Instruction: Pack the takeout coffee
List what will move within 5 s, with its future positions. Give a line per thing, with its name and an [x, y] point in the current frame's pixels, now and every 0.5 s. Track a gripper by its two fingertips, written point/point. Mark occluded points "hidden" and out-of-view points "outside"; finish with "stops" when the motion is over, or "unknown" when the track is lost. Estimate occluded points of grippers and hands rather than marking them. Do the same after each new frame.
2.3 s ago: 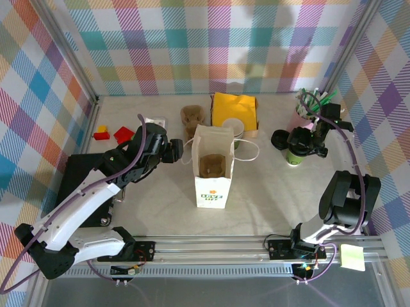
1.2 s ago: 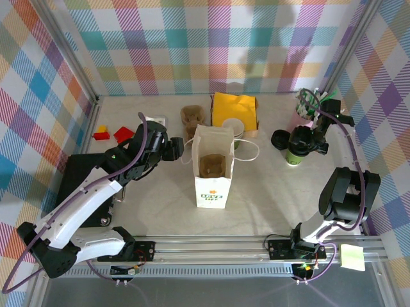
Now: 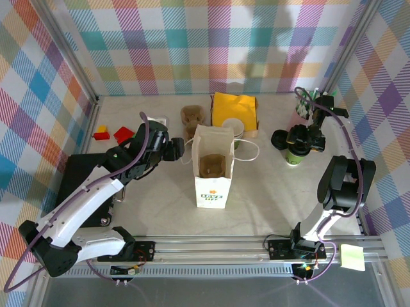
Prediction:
green coffee cup with black lid: [297, 153] [296, 153] [295, 153] [281, 156] [270, 161] [267, 162] stops
robot's right gripper: [291, 142]/[310, 148] [290, 143]/[308, 148] [290, 144]/[307, 147] [278, 147]/[295, 149] [262, 154]/[280, 154] [261, 156]/[279, 156] [260, 156]/[278, 155] [259, 154]/[278, 154] [259, 156]/[277, 155] [257, 158]/[274, 156] [260, 161]/[276, 158]

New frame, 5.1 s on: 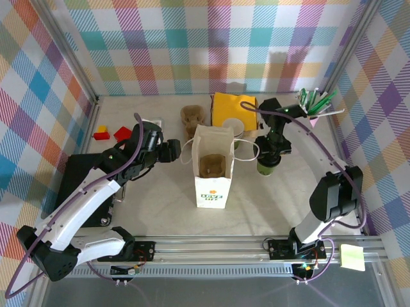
green coffee cup with black lid: [267, 162] [268, 138] [263, 127] [250, 133] [237, 139] [230, 146] [233, 152] [236, 157] [238, 162] [239, 164] [240, 166]
white paper bag: [213, 166] [213, 166] [216, 166] [222, 166] [228, 165] [232, 165] [236, 166] [237, 166] [234, 165] [236, 165] [240, 167]
brown pulp cup carrier: [212, 174] [212, 174] [214, 174] [220, 173] [225, 173] [229, 173] [232, 174] [233, 174] [231, 173] [232, 173] hidden
robot's left gripper: [158, 145]/[175, 145] [178, 149]/[188, 151] [197, 168]/[203, 172] [211, 172]/[218, 175] [216, 167]/[223, 170] [203, 162]/[212, 166] [214, 170]/[222, 175] [223, 173]/[230, 177] [206, 163]/[216, 169] [212, 178]/[218, 183] [225, 182]/[230, 187]
robot's right gripper: [261, 156]/[277, 154] [269, 135]/[288, 132] [255, 110]/[275, 108] [237, 116]/[256, 112] [224, 132]/[243, 127] [225, 141]/[243, 137] [227, 146]/[245, 141] [231, 150]/[249, 145] [233, 157]/[251, 153] [232, 162]/[250, 159] [233, 164]/[251, 161]

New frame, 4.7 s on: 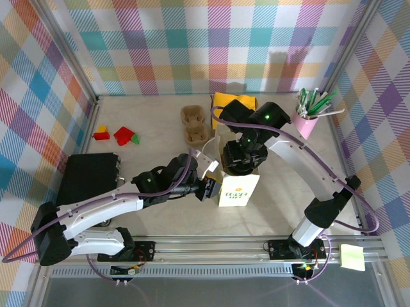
green coffee cup with black lid: [240, 165] [241, 166] [241, 167] [242, 168] [242, 169] [241, 170] [241, 172] [241, 173] stops
robot's left gripper: [215, 181]/[221, 185] [225, 182]/[231, 187] [203, 163]/[210, 168] [195, 160]/[203, 165] [195, 160]/[203, 165] stops
robot's right gripper: [232, 162]/[250, 159] [234, 165]/[252, 162] [235, 168]/[253, 164] [237, 167]/[255, 164] [235, 165]/[252, 162] [232, 168]/[249, 165] [233, 171]/[249, 167] [233, 172]/[249, 168] [233, 174]/[249, 170] stops

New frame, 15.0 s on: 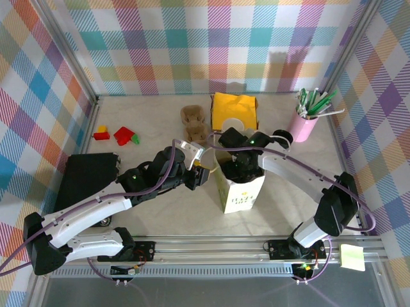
robot's left gripper: [200, 165]/[208, 169] [200, 165]/[208, 169] [200, 165]/[208, 169] [200, 165]/[208, 169] [200, 165]/[208, 169] [200, 163]/[208, 167] [199, 156]/[207, 160] [192, 150]/[203, 155] [196, 146]/[208, 150] [201, 147]/[213, 151] [202, 146]/[213, 149]
robot's right gripper: [227, 179]/[248, 174] [226, 173]/[249, 169] [226, 167]/[249, 163] [227, 161]/[249, 157] [229, 156]/[251, 152] [233, 147]/[255, 144] [248, 130]/[271, 128] [274, 105]/[298, 107] [303, 96]/[322, 102] [309, 98]/[321, 103] [307, 97]/[315, 101]

